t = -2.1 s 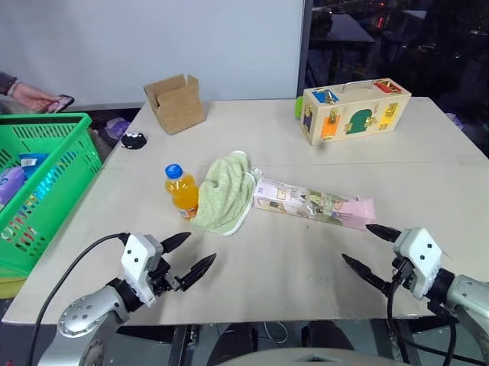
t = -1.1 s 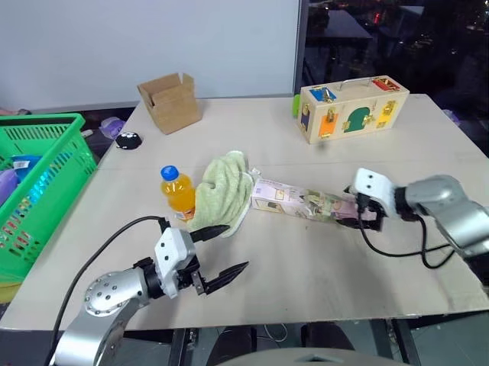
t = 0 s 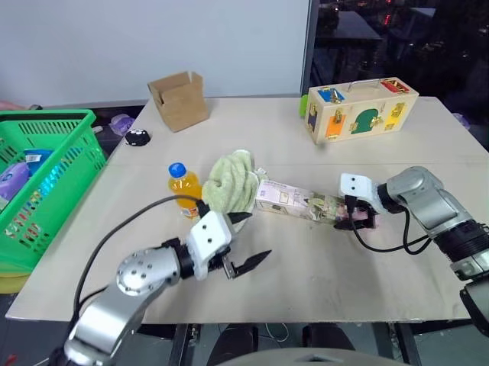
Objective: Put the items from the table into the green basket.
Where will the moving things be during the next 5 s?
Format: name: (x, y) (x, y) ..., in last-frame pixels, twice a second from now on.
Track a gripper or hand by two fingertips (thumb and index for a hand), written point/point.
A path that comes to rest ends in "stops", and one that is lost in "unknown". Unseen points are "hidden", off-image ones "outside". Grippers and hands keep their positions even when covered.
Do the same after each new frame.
long pink carton: (316, 204) (310, 202) (274, 202) (262, 204) (264, 191) (251, 130) (126, 71) (11, 141) hidden hidden (14, 164)
orange juice bottle: (186, 191) (176, 195) (128, 216) (109, 226) (109, 227) (113, 225) (144, 212) (200, 182) (196, 183) (188, 186) (183, 188)
light green towel: (228, 191) (219, 194) (182, 209) (167, 211) (166, 212) (171, 214) (193, 205) (240, 188) (235, 188) (228, 191) (224, 192)
smartphone: (32, 110) (15, 116) hidden hidden hidden hidden hidden (58, 91) (52, 95) hidden hidden
left gripper: (252, 214)/(272, 250) (261, 194)/(267, 229) (277, 189)/(286, 211) (269, 192)/(274, 218) (268, 183)/(274, 199) (253, 116)/(260, 137) (151, 40)/(155, 67) outside outside outside (86, 92)/(116, 133)
right gripper: (341, 198)/(334, 226) (364, 190)/(352, 223) (364, 214)/(338, 242) (361, 217)/(334, 244) (358, 210)/(330, 237) (338, 173)/(309, 200) (269, 129)/(244, 163) (217, 136)/(202, 180) (216, 134)/(202, 180) (224, 131)/(208, 176) (235, 132)/(216, 174)
human hand: (26, 108)/(21, 111) (11, 114)/(6, 118) outside outside outside outside outside (58, 88)/(52, 93) (46, 92)/(42, 96) outside outside

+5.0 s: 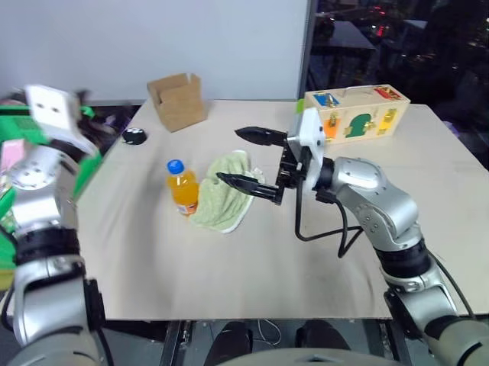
long pink carton: (14, 164) hidden (6, 172) (8, 170) (8, 169) (12, 167) (16, 166) (17, 166) (16, 167) (5, 174) (8, 173)
orange juice bottle: (183, 188) (163, 196) (170, 191) (168, 190) (163, 187) (101, 151) (11, 118) hidden hidden (14, 250) (20, 246)
light green towel: (224, 192) (208, 196) (215, 194) (216, 193) (217, 193) (221, 192) (225, 191) (225, 191) (223, 191) (217, 194) (221, 193)
smartphone: hidden hidden (9, 112) (10, 110) (7, 109) (8, 106) hidden hidden hidden (39, 108) (42, 108)
left gripper: (86, 92)/(116, 133) (139, 146)/(167, 159) (140, 174)/(166, 188) (151, 178)/(174, 191) (152, 176)/(174, 186) (94, 144)/(113, 148) (3, 111)/(22, 109) (2, 115)/(28, 102) (38, 120)/(72, 106) (212, 147)/(241, 162) (199, 187)/(227, 202)
right gripper: (235, 132)/(216, 174) (270, 144)/(251, 180) (275, 149)/(257, 185) (274, 157)/(258, 195) (274, 166)/(261, 206) (259, 156)/(246, 199) (234, 135)/(220, 184) (228, 134)/(214, 183) (240, 136)/(225, 181) (331, 156)/(307, 181) (363, 182)/(338, 204)
human hand: outside outside (5, 110)/(2, 114) outside outside outside outside outside outside (39, 107)/(32, 113) (41, 106)/(34, 112)

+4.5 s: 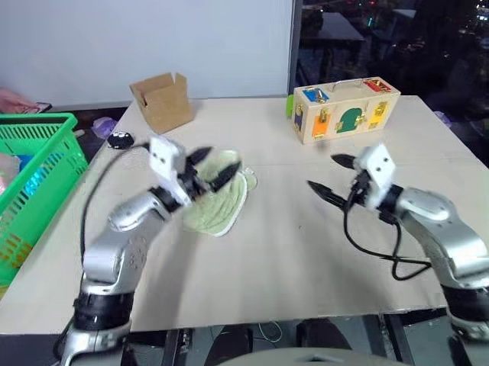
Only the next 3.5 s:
long pink carton: (5, 174) (8, 173) (11, 172) (8, 172) (26, 164) (42, 158) (12, 172) (11, 172)
orange juice bottle: (14, 250) (20, 246) (24, 243) (20, 246) (37, 229) (53, 220) (26, 241) (24, 243)
light green towel: (217, 194) (221, 193) (224, 192) (221, 193) (240, 184) (270, 166) (428, 172) (429, 175)
smartphone: (39, 108) (42, 108) (43, 109) (38, 110) (64, 99) (83, 93) (50, 105) (48, 106)
left gripper: (212, 147)/(241, 162) (199, 187)/(227, 202) (184, 217)/(212, 232) (163, 213)/(192, 222) (153, 226)/(182, 238) (157, 220)/(186, 235) (192, 189)/(218, 207) (199, 201)/(225, 218)
right gripper: (331, 156)/(307, 181) (363, 182)/(338, 204) (369, 194)/(344, 217) (268, 156)/(251, 185) (243, 166)/(234, 186) (282, 148)/(281, 155) (452, 168)/(449, 177) (408, 185)/(381, 205)
human hand: (39, 107)/(32, 113) (41, 106)/(34, 112) (42, 106)/(34, 111) (37, 108)/(31, 112) (65, 96)/(58, 101) (84, 90)/(78, 95) (53, 101)/(44, 108) (50, 101)/(41, 109)

